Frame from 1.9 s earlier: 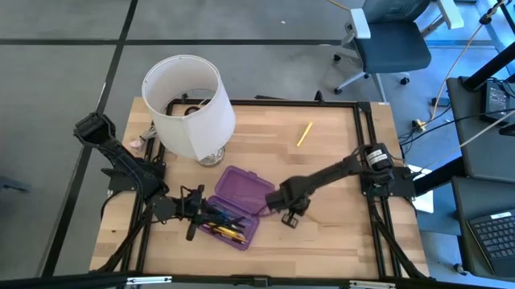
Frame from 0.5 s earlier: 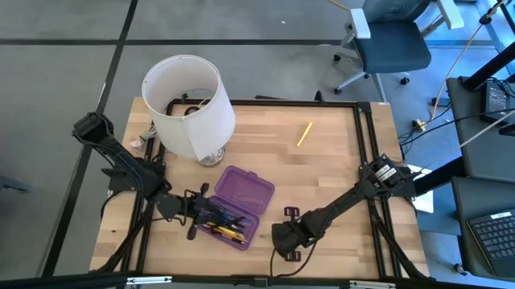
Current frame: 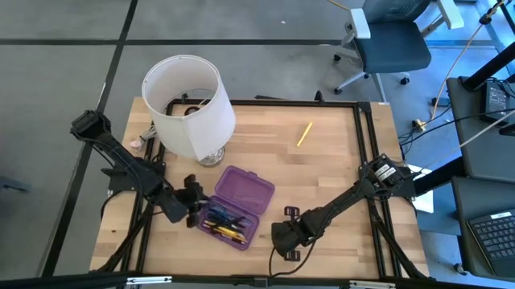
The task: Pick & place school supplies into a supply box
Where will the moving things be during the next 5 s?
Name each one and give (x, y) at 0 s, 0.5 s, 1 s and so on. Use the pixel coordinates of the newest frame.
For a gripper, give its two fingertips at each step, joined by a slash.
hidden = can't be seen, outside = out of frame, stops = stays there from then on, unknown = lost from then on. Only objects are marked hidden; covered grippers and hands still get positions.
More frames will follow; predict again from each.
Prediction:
robot's left gripper: (212, 201)/(213, 205) (200, 205)/(200, 205) (202, 229)/(202, 229) (207, 242)/(207, 242) stops
robot's right gripper: (284, 234)/(284, 231) (283, 234)/(284, 230) (283, 233)/(283, 230) (285, 231)/(285, 227) (279, 232)/(279, 229) (270, 234)/(269, 231) (268, 235)/(267, 231) (270, 229)/(270, 228) (273, 231)/(273, 230) (274, 230)/(274, 229) (279, 226)/(279, 225)

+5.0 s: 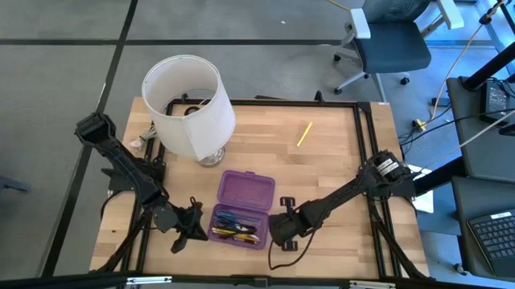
robot's right gripper: (279, 226)/(279, 225) (285, 231)/(285, 229) (285, 231)/(284, 220) (283, 234)/(281, 222) (281, 233)/(279, 223) (281, 228)/(281, 225) (284, 226)/(284, 225) (277, 226)/(277, 225) (231, 219)/(231, 217) (222, 220)/(222, 219) (231, 222)/(231, 221)

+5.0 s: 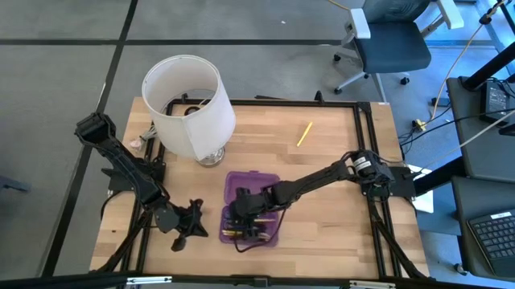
robot's left gripper: (208, 237)/(208, 237) (211, 231)/(211, 232) (212, 230)/(212, 230) (214, 226)/(214, 226) stops
robot's right gripper: (231, 222)/(231, 221) (237, 223)/(237, 219) (266, 216)/(265, 206) (305, 147)/(311, 142) (308, 122)/(315, 121) (304, 125)/(311, 125) (304, 125)/(311, 125) (304, 128)/(311, 128) (304, 127)/(311, 126) (305, 128)/(307, 128) (298, 134)/(300, 133)

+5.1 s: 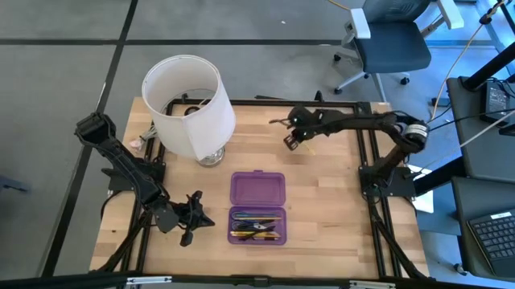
yellow pen: (303, 145) (270, 186) (264, 214) stops
robot's left gripper: (215, 225)/(215, 225) (217, 219)/(217, 220) (218, 216)/(218, 216) (218, 216)/(218, 216) (219, 207)/(219, 207) (226, 222)/(226, 222) (229, 230)/(229, 230) (234, 218)/(232, 228) (249, 242)/(248, 252) (243, 243)/(243, 253) (242, 239)/(243, 248)
robot's right gripper: (292, 137)/(294, 136) (258, 191)/(257, 188) (251, 218)/(250, 215) (252, 220)/(252, 216) (252, 225)/(252, 221) (274, 214)/(274, 210) (279, 206)/(278, 202) (280, 205)/(280, 201) (284, 204)/(283, 200) stops

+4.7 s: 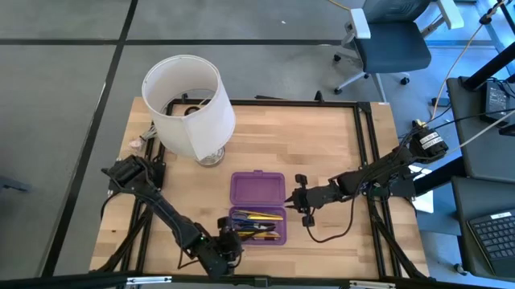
purple plastic supply box: (257, 208) (256, 208) (255, 208) (255, 208) (255, 208) (255, 208) (255, 208) (255, 208) (253, 208) (249, 207) (248, 205)
yellow pen: (265, 217) (263, 218) (262, 218) (262, 218) (262, 218) (262, 218) (262, 218) (262, 218) (260, 218) (257, 216) (255, 214)
robot's right gripper: (285, 207)/(284, 203) (285, 207)/(285, 203) (290, 199)/(291, 195) (293, 191)/(293, 189) (293, 200)/(295, 189) (292, 206)/(296, 188) (285, 205)/(288, 188) (289, 200)/(291, 183) (279, 200)/(283, 183) (276, 203)/(276, 185) (275, 204)/(274, 187)

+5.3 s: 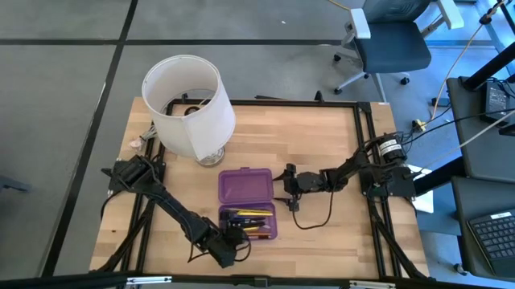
purple plastic supply box: (247, 204) (247, 204) (247, 204) (248, 204) (247, 205) (245, 213) (241, 222) (240, 223) (240, 221) (241, 214) (242, 206)
robot's right gripper: (274, 198)/(273, 181) (273, 198)/(272, 180) (271, 196)/(272, 179) (269, 196)/(269, 178) (270, 200)/(266, 183) (270, 203)/(266, 191) (271, 214)/(270, 204) (270, 213)/(269, 204) (270, 220)/(270, 211) (267, 201)/(273, 185) (273, 220)/(273, 201)

